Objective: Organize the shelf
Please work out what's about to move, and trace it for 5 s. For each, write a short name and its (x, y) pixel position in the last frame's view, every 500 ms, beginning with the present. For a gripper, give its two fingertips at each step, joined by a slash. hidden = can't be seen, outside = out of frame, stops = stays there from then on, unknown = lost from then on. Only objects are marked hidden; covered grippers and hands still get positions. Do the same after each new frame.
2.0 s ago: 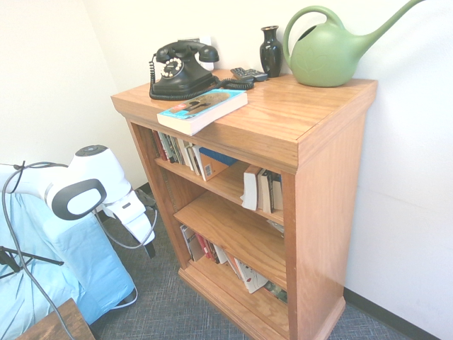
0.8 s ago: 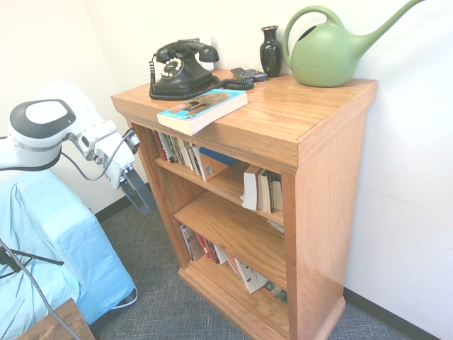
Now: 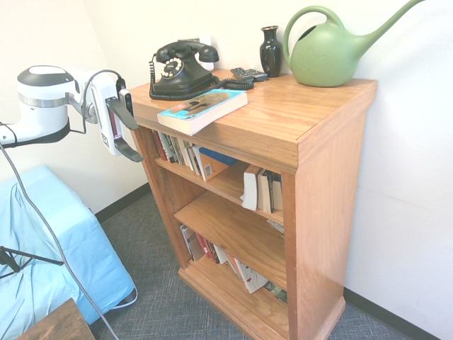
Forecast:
turquoise and gold paperback book: (202, 110) (202, 110) (202, 110) (202, 110) (202, 110) (203, 110) (205, 109) (195, 105) (178, 100) (160, 106) (139, 152)
gripper: (134, 127)/(140, 156) (145, 110)/(151, 142) (157, 104)/(163, 137) (173, 104)/(177, 135) (181, 99)/(185, 130) (183, 101)/(186, 129) (186, 109)/(188, 126) (187, 116)/(188, 121) (176, 105)/(176, 111) (134, 131)/(135, 134) (125, 186)/(125, 187)

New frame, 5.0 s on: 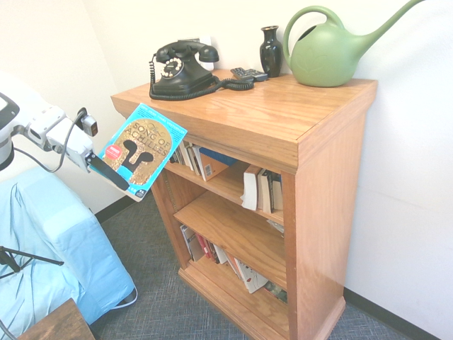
turquoise and gold paperback book: (139, 152) (155, 176) (174, 186) (188, 187) (193, 178) (198, 172) (205, 169) (210, 166) (212, 164) (213, 166) (214, 169)
gripper: (125, 186)/(125, 187) (147, 212)/(145, 212) (166, 219)/(164, 218) (183, 222)/(181, 221) (183, 206)/(180, 205) (186, 200)/(183, 198) (194, 197)/(191, 196) (199, 192)/(196, 191) (203, 187)/(200, 186) (203, 185)/(199, 184) (198, 191)/(188, 188)

